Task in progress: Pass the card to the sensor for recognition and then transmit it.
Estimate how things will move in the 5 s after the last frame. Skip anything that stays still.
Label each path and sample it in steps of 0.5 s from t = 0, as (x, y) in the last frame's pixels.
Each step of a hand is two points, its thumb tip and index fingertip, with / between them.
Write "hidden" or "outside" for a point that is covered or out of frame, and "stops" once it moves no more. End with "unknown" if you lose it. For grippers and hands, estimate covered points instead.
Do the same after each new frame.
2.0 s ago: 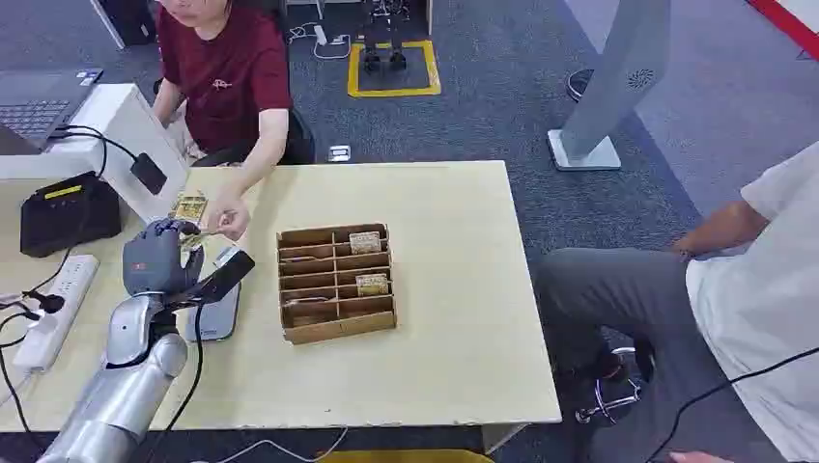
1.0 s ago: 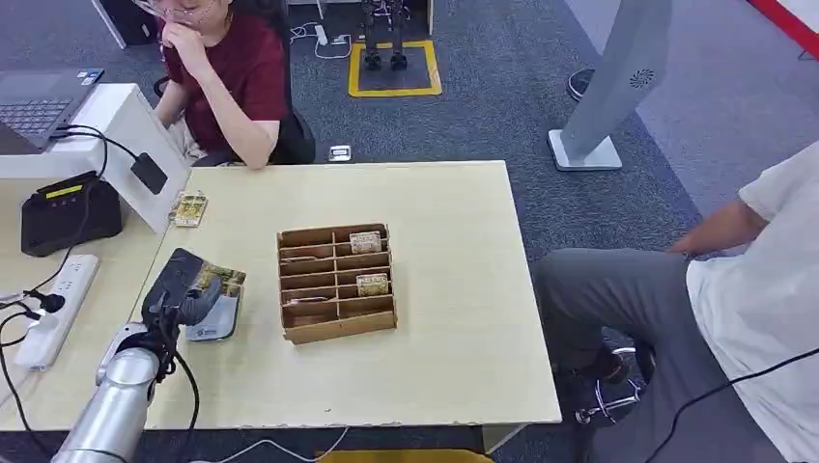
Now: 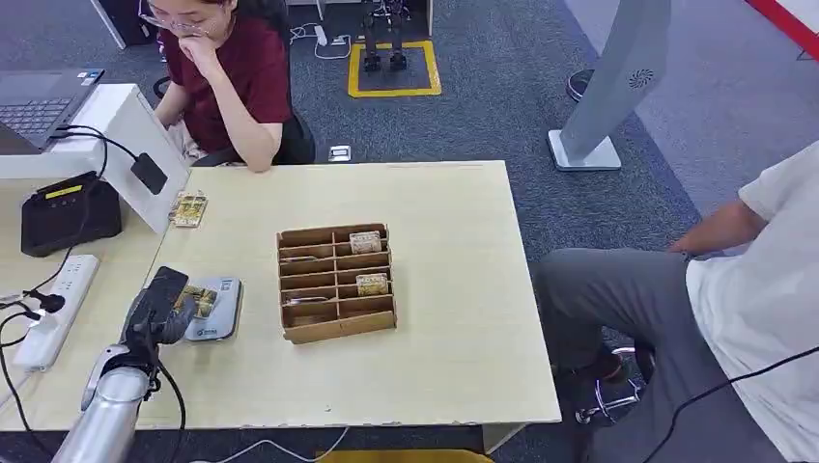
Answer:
gold patterned card: (195, 301) (188, 307) (165, 316) (167, 255) (170, 195) (186, 141) (197, 126) (200, 150) (202, 185) (190, 199) (188, 205)
gray card reader: (212, 310) (214, 310) (233, 303) (245, 292) (257, 281) (260, 279) (260, 279) (260, 279) (260, 279) (256, 282) (238, 301)
white handheld controller: hidden hidden hidden hidden (637, 327) (615, 328) (607, 333) (648, 335) (713, 332) (800, 314) (801, 314)
five-fingered robot hand: (191, 302)/(180, 289) (186, 311)/(180, 295) (166, 322)/(156, 307) (167, 260)/(154, 244) (168, 197)/(153, 180) (186, 145)/(176, 129) (199, 131)/(190, 116) (211, 156)/(201, 120) (227, 190)/(217, 120) (252, 229)/(259, 159) (254, 239)/(261, 160)
human hand on the left: (187, 41)/(179, 41) (191, 45)/(183, 43) (191, 46)/(183, 45) (189, 44)/(181, 44) (187, 43)/(180, 44) (195, 128)/(188, 136) (207, 145)/(200, 154) (212, 145)/(209, 154) (212, 174)/(215, 184) (203, 200)/(204, 212) (227, 263)/(227, 282)
human hand on the right: outside outside outside outside (642, 318)/(608, 317) (620, 320)/(585, 319) (611, 326)/(575, 324) (652, 327)/(613, 323) (719, 323)/(676, 318) (806, 299)/(769, 292) (806, 300)/(770, 293)

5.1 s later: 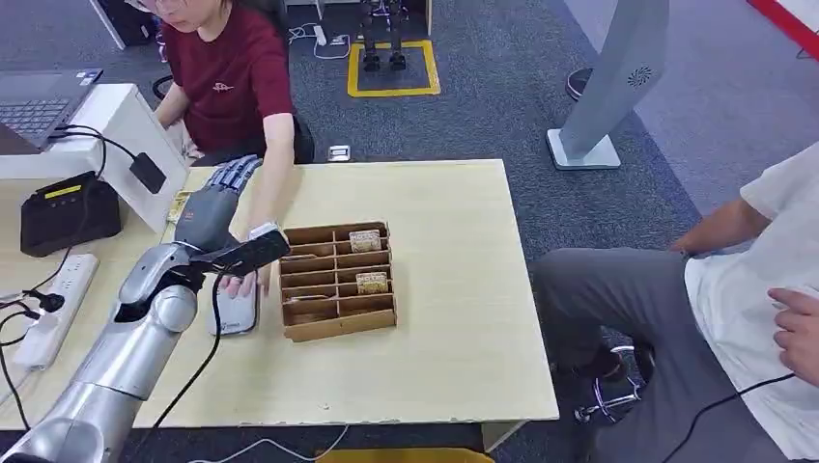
gold patterned card: (299, 258) hidden (302, 274) (299, 281) hidden hidden hidden hidden hidden hidden hidden
brown divided card organizer: (338, 281) (338, 281) (338, 301) (337, 305) stops
white handheld controller: (801, 315) (799, 312) (765, 320) (771, 323) (771, 326) (771, 330) (776, 331) (786, 331) hidden hidden (785, 326)
five-fingered robot hand: (255, 240)/(261, 160) (321, 325)/(349, 244) (342, 377)/(377, 301) (334, 369)/(370, 297) (324, 357)/(357, 286) (313, 345)/(343, 274) (305, 340)/(336, 270) (299, 339)/(333, 271) (296, 339)/(329, 274) (299, 341)/(331, 271) (303, 343)/(337, 266)
human hand on the left: (232, 276)/(232, 295) (298, 234)/(308, 243) (298, 247)/(311, 257) (294, 248)/(306, 258) (288, 246)/(298, 256) (283, 243)/(289, 252) (247, 167)/(248, 174) (192, 42)/(187, 46) (205, 43)/(201, 51) (207, 43)/(205, 51) (211, 75)/(211, 85)
human hand on the right: (806, 301)/(770, 293) (804, 298)/(768, 292) (765, 310)/(727, 304) (773, 313)/(735, 309) (774, 317)/(736, 314) (773, 322)/(734, 320) (779, 323)/(740, 321) (788, 321)/(751, 318) (817, 306)/(796, 299) (813, 303)/(793, 297) (788, 312)/(749, 309)

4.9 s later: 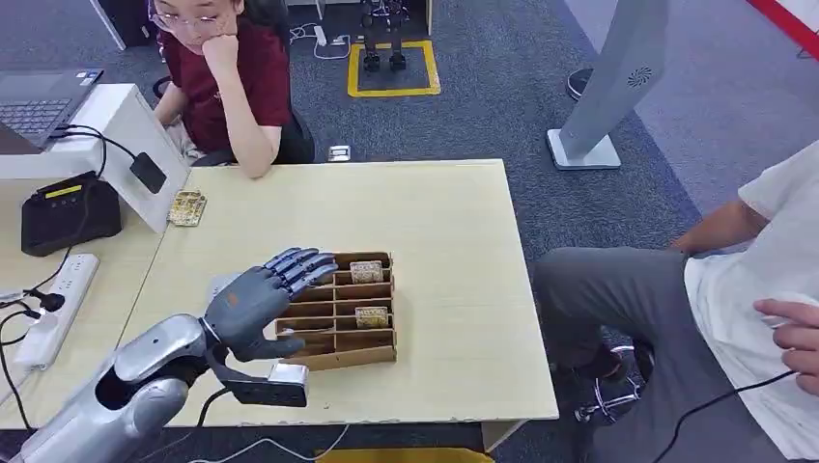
white handheld controller: (791, 324) (763, 336) (759, 340) (755, 342) (754, 343) (755, 343) (749, 350) (749, 353) (763, 345) (779, 335) (784, 332)
five-fingered robot hand: (303, 343)/(337, 266) (303, 343)/(337, 266) (293, 317)/(320, 244) (293, 320)/(320, 248) (297, 320)/(322, 249) (298, 321)/(323, 249) (299, 322)/(326, 251) (295, 325)/(321, 255) stops
human hand on the left: (210, 42)/(207, 50) (214, 208)/(224, 225) (265, 262)/(276, 280) (267, 266)/(284, 281) (278, 265)/(294, 281) (213, 103)/(215, 115) (208, 40)/(183, 51) (217, 45)/(185, 55) stops
human hand on the right: (793, 308)/(755, 304) (764, 329)/(724, 326) (760, 333)/(722, 330) (756, 334)/(718, 331) (755, 335)/(717, 333) (757, 335)/(718, 333) (752, 342)/(713, 341) (751, 344)/(713, 344) (764, 338)/(726, 335) (779, 329)/(741, 324) (785, 326)/(748, 321)

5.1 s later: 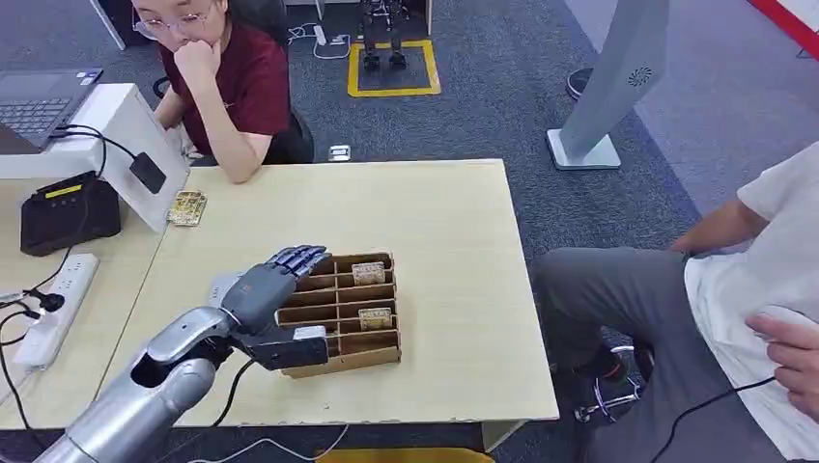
gold patterned card: (296, 292) (296, 292) (296, 292) (295, 292) (294, 293) (293, 294) (291, 295) (255, 205) (209, 131) (188, 123) (203, 126)
white handheld controller: (784, 331) (773, 339) (765, 344) (768, 343) hidden hidden hidden (796, 329) (728, 340) (641, 357) (681, 379)
five-fingered robot hand: (293, 327)/(326, 253) (293, 325)/(328, 252) (294, 319)/(323, 247) (294, 316)/(319, 246) (294, 310)/(313, 261) (294, 303)/(307, 276) (294, 298)/(302, 288) (250, 204)/(251, 187) (203, 131)/(198, 108) (187, 130)/(182, 107) (207, 143)/(198, 114)
human hand on the left: (216, 43)/(184, 54) (216, 43)/(184, 54) (216, 43)/(184, 54) (216, 43)/(184, 54) (216, 43)/(184, 54) (216, 43)/(184, 54) (216, 43)/(184, 54) (214, 41)/(184, 53) (205, 75)/(184, 87) (198, 126)/(188, 134) (211, 130)/(201, 132)
human hand on the right: (786, 326)/(749, 321) (773, 333)/(735, 329) (766, 338)/(729, 336) (770, 338)/(736, 339) outside outside outside (809, 333)/(779, 340) (742, 333)/(708, 349) (656, 335)/(614, 361) (699, 359)/(654, 377)

